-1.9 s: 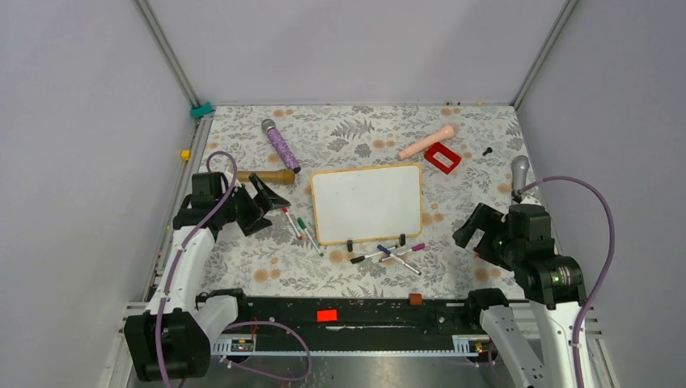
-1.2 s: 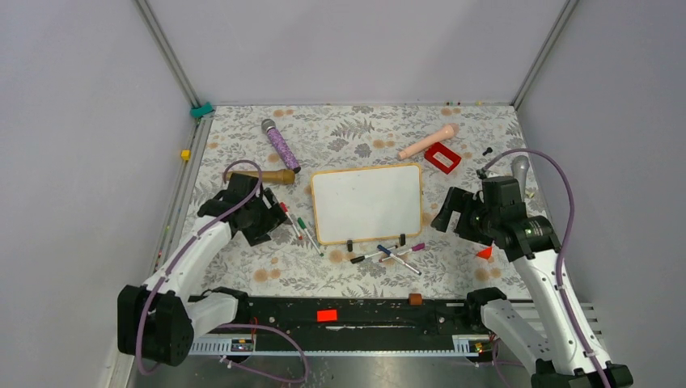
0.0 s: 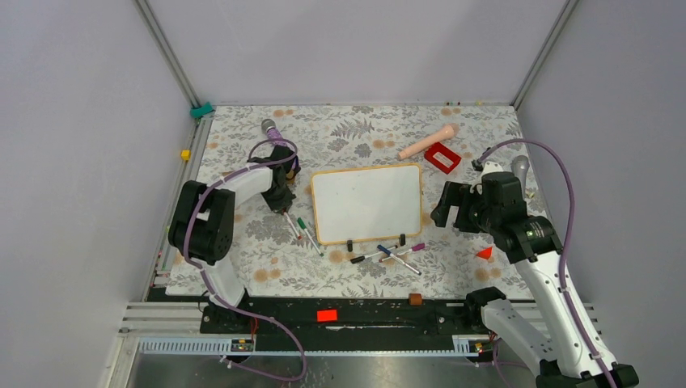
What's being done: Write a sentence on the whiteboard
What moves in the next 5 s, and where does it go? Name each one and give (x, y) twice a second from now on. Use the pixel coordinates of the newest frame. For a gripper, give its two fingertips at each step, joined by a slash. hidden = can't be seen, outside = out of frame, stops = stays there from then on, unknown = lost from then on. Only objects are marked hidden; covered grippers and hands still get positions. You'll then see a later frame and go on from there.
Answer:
red marker: (292, 223) (281, 206) (301, 202) (316, 200) (337, 188) (346, 183) (353, 185) (363, 201) (373, 212) (377, 215) (371, 213)
red marker cap: hidden hidden hidden hidden (325, 173) (331, 173) (340, 177) (350, 197) (359, 209) (362, 213) (356, 212)
robot's left gripper: (283, 212)/(284, 212) (267, 190)/(268, 189) (288, 193)/(289, 192) (305, 190)/(305, 189) (329, 179)/(329, 177) (339, 170)/(339, 168) (327, 188)/(330, 159) (289, 194)/(309, 176) (268, 188)/(296, 188) (307, 187)/(329, 214) (331, 197)/(342, 224)
robot's right gripper: (432, 214)/(463, 218) (412, 198)/(442, 195) (371, 185)/(400, 177) (363, 183)/(390, 178) (354, 182)/(372, 179) (352, 184)/(358, 183) (366, 194)/(368, 194) (382, 211)/(383, 211) (390, 217)/(391, 217) (392, 218)/(394, 218) (386, 217)/(388, 217)

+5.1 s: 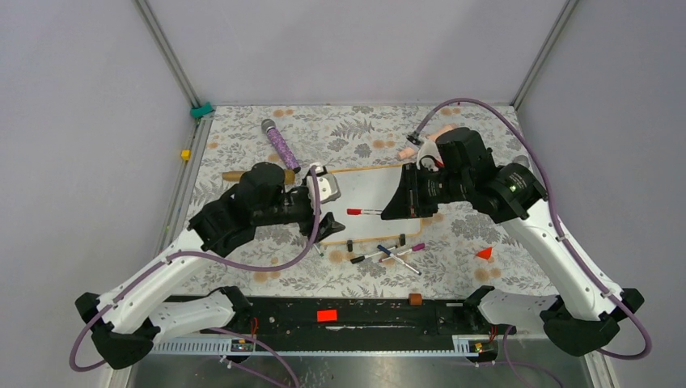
robot's left gripper: (337, 200)/(345, 226) (347, 205)/(350, 224) (353, 212)/(354, 214) (357, 210)/(358, 214) (356, 209)/(357, 212) (358, 213)/(359, 216) (358, 214)/(359, 217) (359, 213)/(359, 216) (360, 213)/(361, 216) (340, 216)/(341, 219) (292, 203)/(295, 204)
robot's right gripper: (383, 215)/(385, 215) (376, 213)/(378, 213) (367, 210)/(379, 211) (359, 200)/(372, 202) (361, 208)/(372, 208) (363, 212)/(372, 212) (365, 211)/(374, 211) (365, 214)/(372, 214) (368, 216)/(370, 215) (388, 208)/(390, 208) (403, 205)/(405, 205)

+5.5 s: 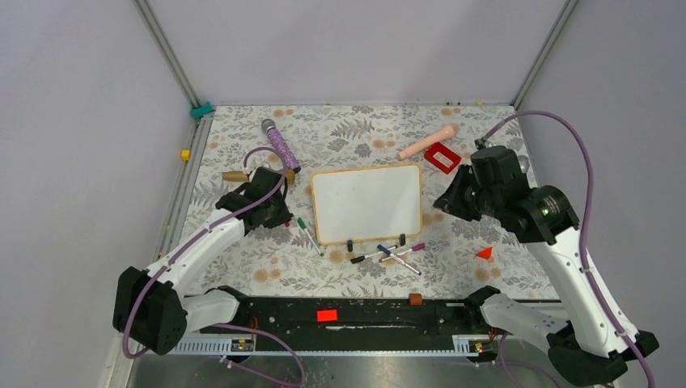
red marker: hidden (439, 204) (438, 201) (436, 196) (428, 181) (420, 180) (415, 181) (408, 176) (399, 169) stops
robot's left gripper: (286, 219)/(288, 218) (293, 232)/(296, 230) (291, 234)/(299, 229) (276, 226)/(302, 215) (290, 201)/(315, 196) (307, 179)/(329, 181) (310, 159)/(330, 166) (314, 153)/(330, 156) (312, 165)/(325, 167) (312, 174)/(325, 175) (316, 175)/(326, 177)
robot's right gripper: (436, 203)/(439, 204) (435, 205)/(437, 205) (431, 200)/(434, 201) (432, 196)/(434, 197) (426, 180)/(428, 181) (418, 183)/(420, 183) (415, 183)/(418, 183) (408, 178)/(410, 178) (396, 171)/(398, 171) stops

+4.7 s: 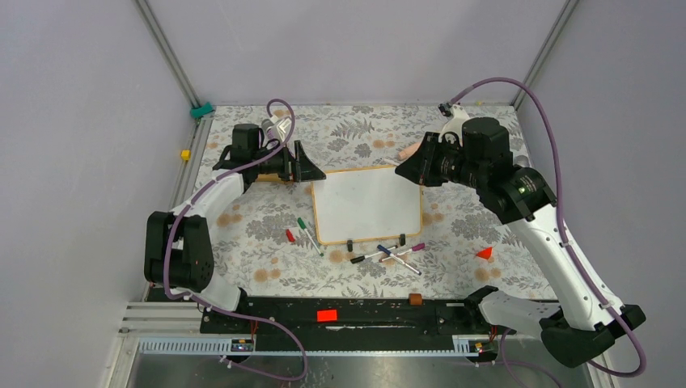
red marker: (400, 166) (400, 168) (384, 171) (366, 174) (359, 175) (358, 175) (358, 175) (353, 178) (344, 182) (338, 183) (337, 184)
robot's right gripper: (397, 169)/(399, 169) (399, 172)/(401, 172) (381, 174)/(383, 174) (364, 175)/(366, 175) (356, 177)/(358, 176) (356, 176)/(358, 175) (356, 176)/(358, 175) (352, 178)/(354, 177) (340, 188)/(343, 187) stops

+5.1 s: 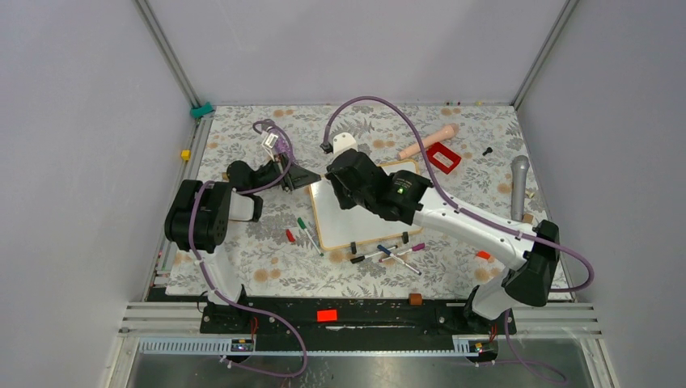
yellow-framed whiteboard: (366, 205) (353, 196) (363, 205) (372, 210) stops
robot's left gripper: (320, 177)/(320, 177) (302, 179)/(302, 179) (318, 180)/(318, 180) (327, 183)/(327, 183) stops

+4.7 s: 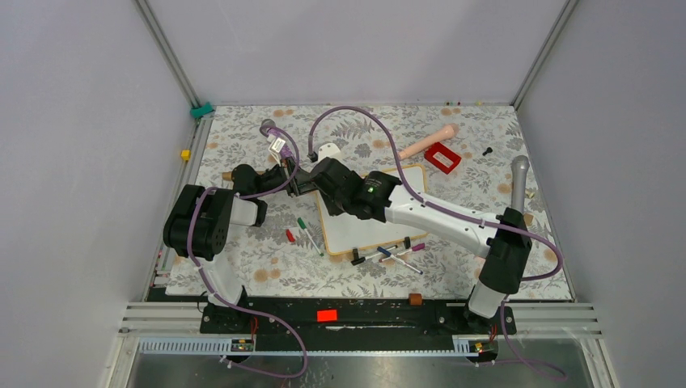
robot's right gripper: (331, 201)/(334, 199) (335, 205)/(338, 204) (337, 204)/(339, 203) (336, 197)/(338, 196) (336, 196)/(339, 195) (336, 200)/(339, 199) (335, 204)/(338, 203) (338, 212)/(340, 211) (338, 211)/(341, 210) (345, 202)/(348, 201) (345, 203)/(348, 202)

